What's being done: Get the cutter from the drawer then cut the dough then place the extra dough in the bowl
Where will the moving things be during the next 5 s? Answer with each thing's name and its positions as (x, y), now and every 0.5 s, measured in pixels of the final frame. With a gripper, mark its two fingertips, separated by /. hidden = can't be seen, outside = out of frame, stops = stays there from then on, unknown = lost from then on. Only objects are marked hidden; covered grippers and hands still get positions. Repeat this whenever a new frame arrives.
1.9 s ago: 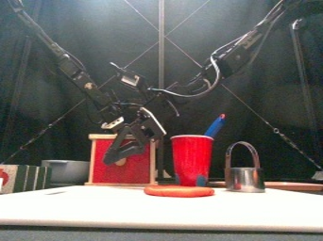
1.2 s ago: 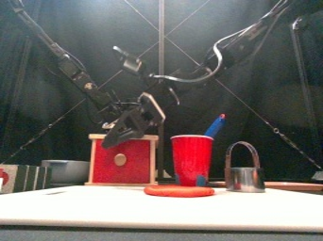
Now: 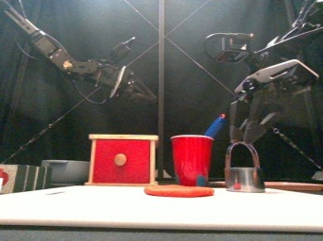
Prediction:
metal cookie cutter with handle: (245, 171) (245, 171) (223, 164) (201, 157) (183, 153) (182, 158) (181, 159) (180, 161) stops
robot's left gripper: (150, 98)/(154, 94) (146, 98)/(150, 93) (139, 102)/(142, 95) (137, 105)/(139, 97) (135, 108)/(136, 100) (134, 109)/(135, 101) (133, 110)/(135, 101) (133, 110)/(135, 101) (134, 107)/(135, 97) (140, 107)/(142, 87) (150, 106)/(157, 86)
robot's right gripper: (254, 132)/(233, 135) (251, 141)/(238, 142) (222, 117)/(216, 120) (200, 111)/(195, 116) (186, 122)/(182, 124) (187, 122)/(183, 124) (184, 124)/(181, 126) (184, 127)/(180, 128) (196, 125)/(185, 129) (199, 82)/(188, 100) (208, 104)/(192, 116)

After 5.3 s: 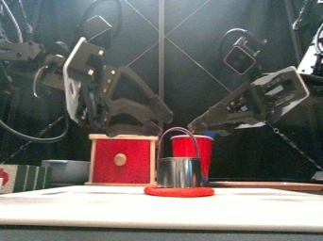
metal cookie cutter with handle: (179, 163) (179, 163) (179, 163) (179, 163) (179, 163) (180, 165) (182, 168) (185, 169) (180, 167) (175, 165) (177, 167)
robot's left gripper: (148, 124)/(157, 108) (153, 132)/(162, 117) (152, 141)/(162, 129) (154, 141)/(163, 130) (153, 142)/(160, 133) (147, 158)/(152, 153) (142, 179)/(147, 176) (143, 185)/(148, 182) (140, 175)/(145, 170) (140, 158)/(143, 154) (144, 157)/(147, 153)
robot's right gripper: (214, 106)/(195, 120) (205, 117)/(188, 128) (199, 129)/(183, 138) (196, 129)/(182, 137) (195, 136)/(186, 140) (197, 145)/(188, 149) (201, 164)/(193, 167) (199, 163)/(192, 166) (196, 150)/(188, 154) (196, 141)/(187, 147) (200, 140)/(190, 147)

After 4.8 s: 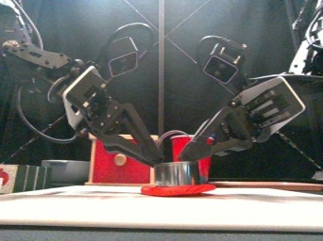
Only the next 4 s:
robot's left gripper: (145, 153)/(148, 148) (141, 179)/(142, 178) (145, 178)/(147, 176) (155, 141)/(153, 135) (158, 116)/(156, 107) (137, 136)/(137, 131) (133, 170)/(133, 168) (131, 182)/(132, 182) (130, 183)/(132, 182)
robot's right gripper: (198, 138)/(188, 145) (203, 154)/(193, 159) (202, 153)/(192, 158) (203, 145)/(193, 150) (192, 135)/(179, 143) (193, 128)/(178, 136) (189, 127)/(173, 132) (193, 127)/(175, 132) (190, 124)/(175, 128)

